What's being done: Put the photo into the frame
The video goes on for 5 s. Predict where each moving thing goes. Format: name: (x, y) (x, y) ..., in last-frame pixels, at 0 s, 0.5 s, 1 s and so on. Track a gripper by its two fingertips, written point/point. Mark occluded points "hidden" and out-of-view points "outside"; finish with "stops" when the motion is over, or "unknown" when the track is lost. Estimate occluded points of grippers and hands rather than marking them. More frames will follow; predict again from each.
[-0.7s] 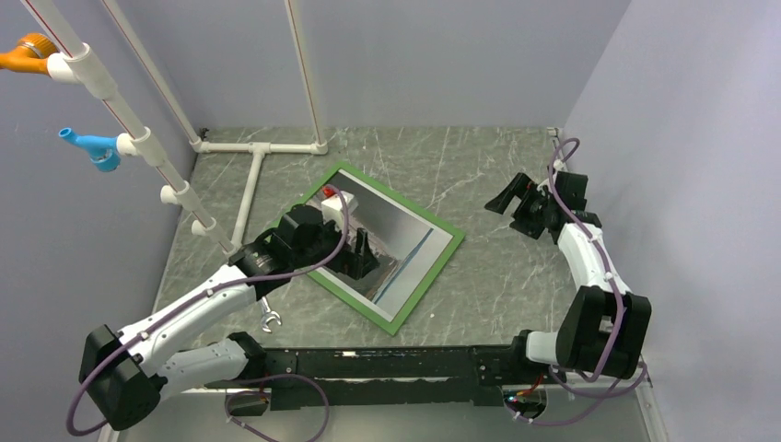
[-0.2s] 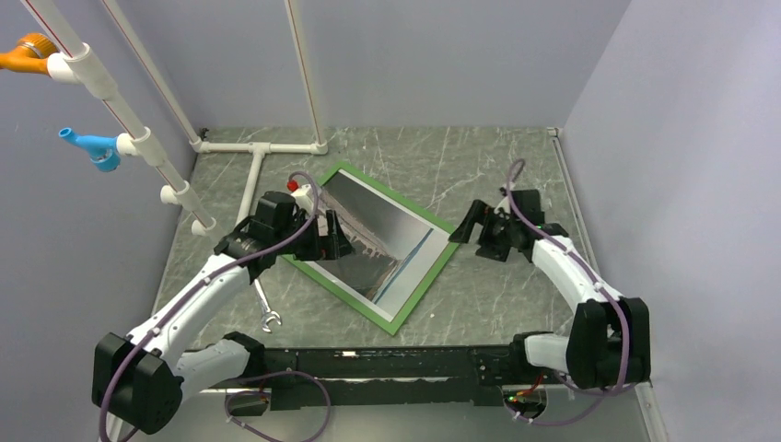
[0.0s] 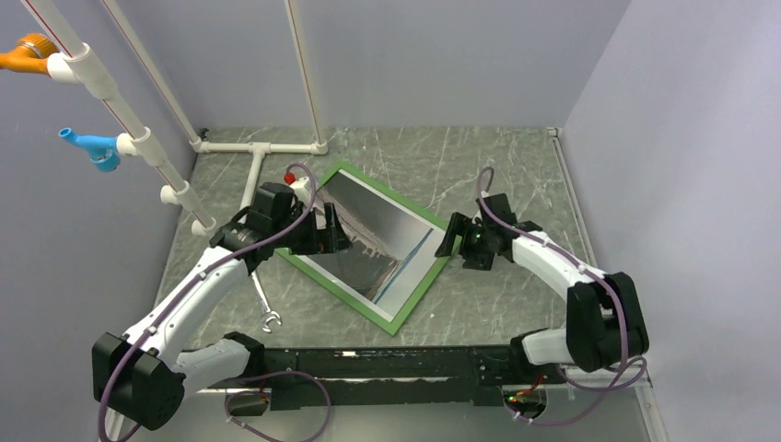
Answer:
green picture frame with photo: (370, 244) (362, 242) (372, 250) (387, 251) (401, 246) (407, 244) stops
robot's left gripper: (322, 247)/(351, 245) (320, 246)/(350, 244) (320, 248)/(349, 247) (316, 251)/(347, 249) (306, 257)/(338, 254) (316, 267)/(345, 263) (318, 271)/(346, 267) (321, 278)/(348, 275) stops
robot's right gripper: (437, 254)/(463, 264) (425, 266)/(436, 268) (445, 259)/(448, 259) (482, 241)/(491, 242) (469, 241)/(502, 248) (461, 252)/(489, 267) (459, 241)/(486, 257) stops

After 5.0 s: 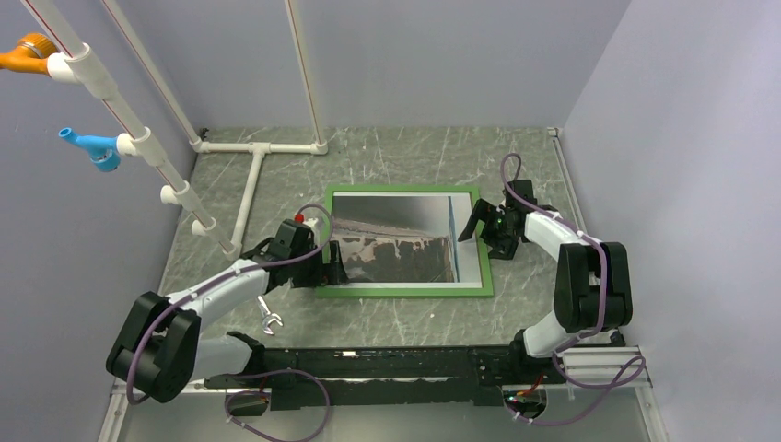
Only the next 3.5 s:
robot's left gripper: (319, 283)/(348, 281) (310, 276)/(340, 275) (303, 236)/(333, 240) (287, 227)/(321, 233) (257, 229)/(294, 230) (243, 232)/(279, 233) (239, 212)/(275, 213) (239, 215)/(275, 216)
robot's right gripper: (460, 239)/(487, 254) (467, 228)/(495, 242) (479, 217)/(509, 230) (487, 222)/(520, 228) (499, 237)/(533, 244) (503, 228)/(537, 235) (503, 227)/(537, 235) (508, 212)/(541, 222)

